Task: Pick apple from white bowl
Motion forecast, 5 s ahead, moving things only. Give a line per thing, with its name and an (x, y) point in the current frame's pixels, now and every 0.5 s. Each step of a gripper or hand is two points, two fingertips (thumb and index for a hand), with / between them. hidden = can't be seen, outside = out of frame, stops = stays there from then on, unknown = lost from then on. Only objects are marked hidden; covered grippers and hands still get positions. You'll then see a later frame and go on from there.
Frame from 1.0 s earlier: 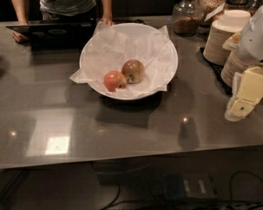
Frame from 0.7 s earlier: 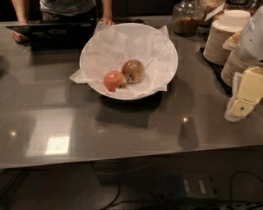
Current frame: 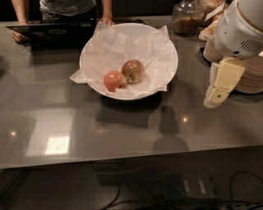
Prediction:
robot gripper with yellow fingers: (209, 105)/(199, 37) (200, 97)/(190, 31) (198, 97)/(190, 31) (187, 91)/(178, 27) (172, 84)/(160, 25) (162, 81)/(148, 27) (155, 79)/(141, 32) (150, 78)/(136, 37) (147, 77)/(134, 42) (143, 79)/(132, 46) (139, 81)/(128, 50)
human hand on the left: (30, 39)/(22, 42) (30, 39)/(22, 42) (30, 39)/(22, 42) (30, 39)/(22, 42) (30, 39)/(22, 42) (57, 22)/(55, 26) (65, 16)/(64, 21) (63, 16)/(60, 21) (60, 21)/(54, 24) (62, 21)/(56, 24) (62, 22)/(57, 24)
human hand on the right: (99, 23)/(105, 28) (99, 23)/(105, 28) (99, 23)/(105, 28) (99, 23)/(105, 28) (99, 23)/(105, 28) (85, 17)/(87, 21) (79, 14)/(80, 18) (78, 13)/(78, 17) (76, 21)/(80, 24) stops

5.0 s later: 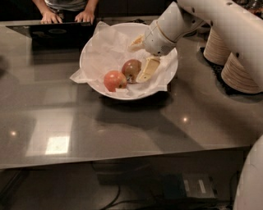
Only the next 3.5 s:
dark red-green apple: (133, 71) (133, 71) (133, 71) (132, 71) (133, 71) (136, 69) (138, 63) (141, 59)
robot gripper with yellow fingers: (139, 81)/(128, 50) (138, 83)/(127, 52) (137, 87)/(127, 56) (133, 84)/(126, 60) (133, 84)/(126, 60) (136, 83)/(130, 58) (140, 78)/(132, 50) (142, 75)/(133, 45)
human hand on the left: (62, 22)/(57, 24) (58, 21)/(53, 24) (58, 21)/(53, 24) (60, 21)/(55, 24) (68, 20)/(65, 23) (63, 18)/(58, 23) (62, 20)/(57, 23) (62, 21)/(57, 23)

